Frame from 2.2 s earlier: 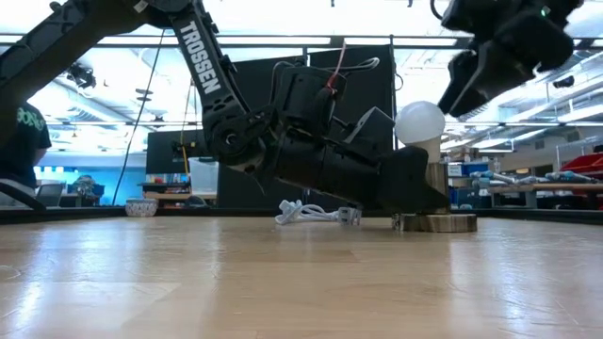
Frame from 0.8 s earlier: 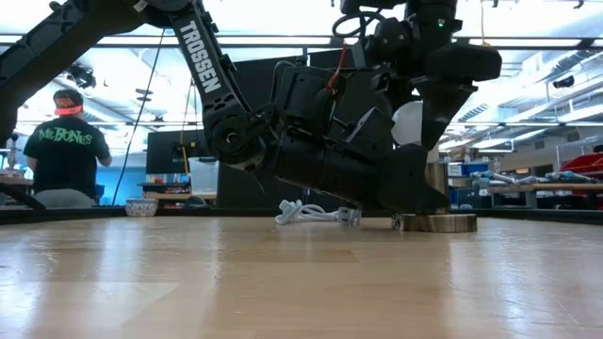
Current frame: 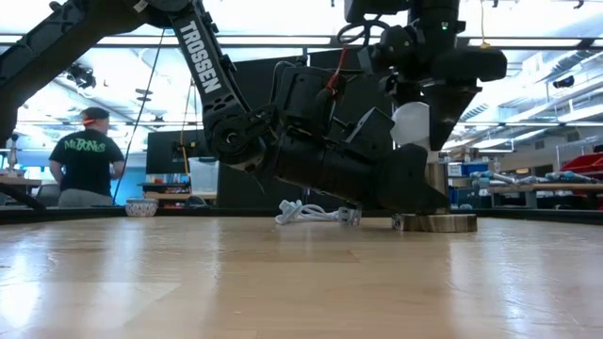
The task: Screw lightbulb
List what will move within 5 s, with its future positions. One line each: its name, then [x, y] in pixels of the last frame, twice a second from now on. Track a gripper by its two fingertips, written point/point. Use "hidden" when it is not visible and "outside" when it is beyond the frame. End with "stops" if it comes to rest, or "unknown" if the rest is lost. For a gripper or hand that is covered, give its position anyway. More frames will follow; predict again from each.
robot's right gripper: [435, 150]/[411, 146] [421, 149]/[400, 145] [418, 149]/[398, 145] [428, 149]/[408, 147] [433, 143]/[414, 142] [437, 132]/[420, 133] [452, 154]/[433, 153] [449, 144]/[431, 144] [436, 141]/[418, 143] [459, 145]/[439, 145] [451, 147]/[422, 148]

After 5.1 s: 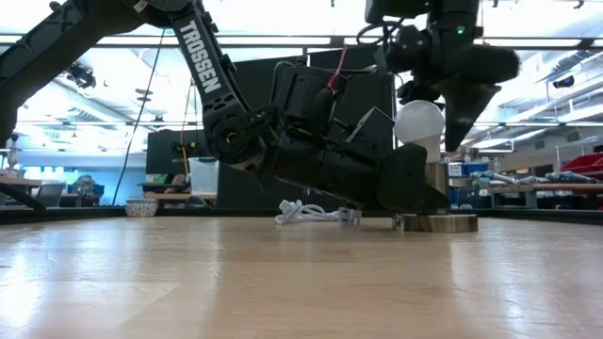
white lightbulb: [422, 135] [422, 135] [422, 135] [423, 135] [429, 134] [430, 134] [431, 133] [424, 133] [417, 134] [411, 135] [407, 136]
metal lamp base with socket: [436, 202] [436, 202] [436, 202] [436, 202] [436, 202] [436, 202] [438, 202] [429, 202] [421, 202] [412, 202] [413, 201]
robot's left gripper: [429, 208]/[445, 208] [429, 208]/[445, 208] [430, 208]/[445, 208] [430, 208]/[445, 208] [429, 208]/[445, 208] [430, 208]/[446, 208] [430, 209]/[446, 208] [425, 209]/[442, 209] [418, 206]/[436, 206] [401, 199]/[421, 198] [400, 197]/[421, 196]
robot's right gripper: [448, 152]/[420, 151] [431, 156]/[405, 152] [434, 168]/[406, 162] [431, 158]/[410, 155] [439, 158]/[419, 154] [441, 158]/[420, 155] [442, 158]/[425, 157] [436, 156]/[425, 159] [427, 162]/[423, 166] [405, 163]/[418, 166] [393, 163]/[411, 166]

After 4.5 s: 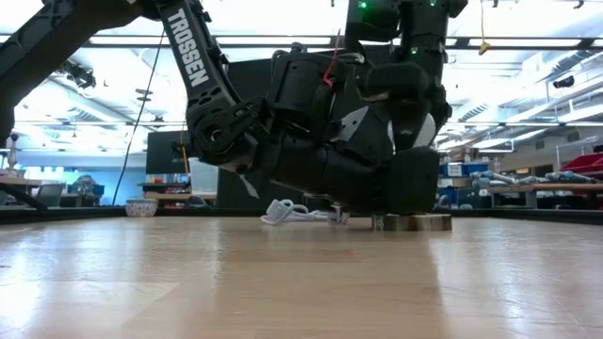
white lightbulb: [411, 135] [407, 136] [403, 137] [402, 137] [414, 133] [424, 130] [424, 131] [424, 132] [428, 131] [433, 129] [434, 128]
metal lamp base with socket: [412, 202] [413, 201] [414, 201] [418, 201] [431, 202] [446, 203] [448, 203] [448, 203] [447, 203] stops
robot's left gripper: [401, 199]/[421, 198] [400, 197]/[421, 196] [408, 194]/[428, 192] [409, 197]/[430, 197] [424, 198]/[443, 200] [438, 202]/[455, 204] [439, 203]/[455, 205] [439, 203]/[455, 204] [440, 202]/[456, 203] [430, 205]/[447, 204] [430, 205]/[447, 204]
robot's right gripper: [405, 163]/[418, 166] [393, 163]/[411, 166] [398, 164]/[413, 167] [428, 138]/[433, 143] [441, 136]/[419, 140] [451, 129]/[418, 139] [435, 143]/[406, 150] [427, 148]/[403, 153] [428, 148]/[407, 153] [448, 148]/[427, 150] [441, 144]/[419, 147]

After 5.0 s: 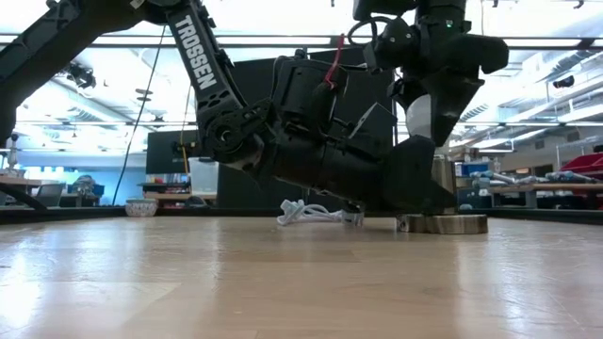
white lightbulb: [434, 128] [439, 129] [443, 129] [441, 127] [440, 126] [447, 137] stops
robot's right gripper: [441, 144]/[419, 147] [458, 153]/[436, 155] [450, 154]/[428, 158] [449, 149]/[425, 159] [448, 149]/[423, 159] [448, 151]/[419, 160] [440, 148]/[413, 158] [446, 108]/[423, 122] [445, 60]/[429, 75] [469, 109]/[448, 117] [475, 121]/[448, 127]

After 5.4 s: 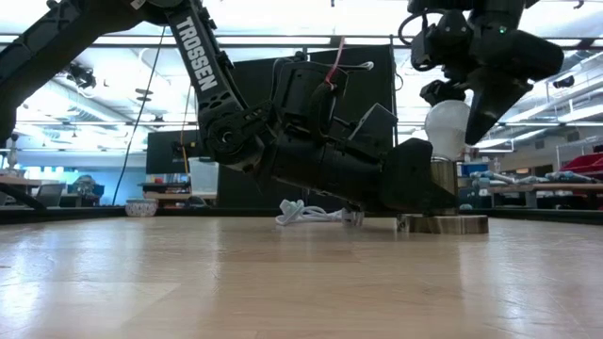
white lightbulb: [449, 135] [451, 135] [451, 134] [448, 127] [443, 104] [440, 99] [439, 109] [442, 121] [439, 131] stops
robot's right gripper: [469, 143]/[439, 147] [456, 151]/[428, 154] [457, 155]/[432, 157] [451, 148]/[426, 150] [451, 128]/[427, 133] [454, 125]/[431, 132] [449, 126]/[426, 134] [458, 144]/[434, 151] [450, 150]/[427, 157] stops

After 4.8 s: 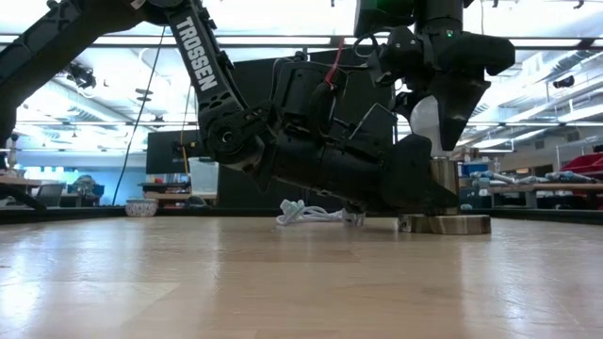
robot's right gripper: [447, 150]/[425, 157] [447, 150]/[425, 157] [448, 150]/[425, 157] [448, 150]/[425, 158] [446, 150]/[428, 158] [441, 150]/[433, 158] [436, 150]/[440, 159] [431, 151]/[443, 159] [428, 151]/[446, 159] stops

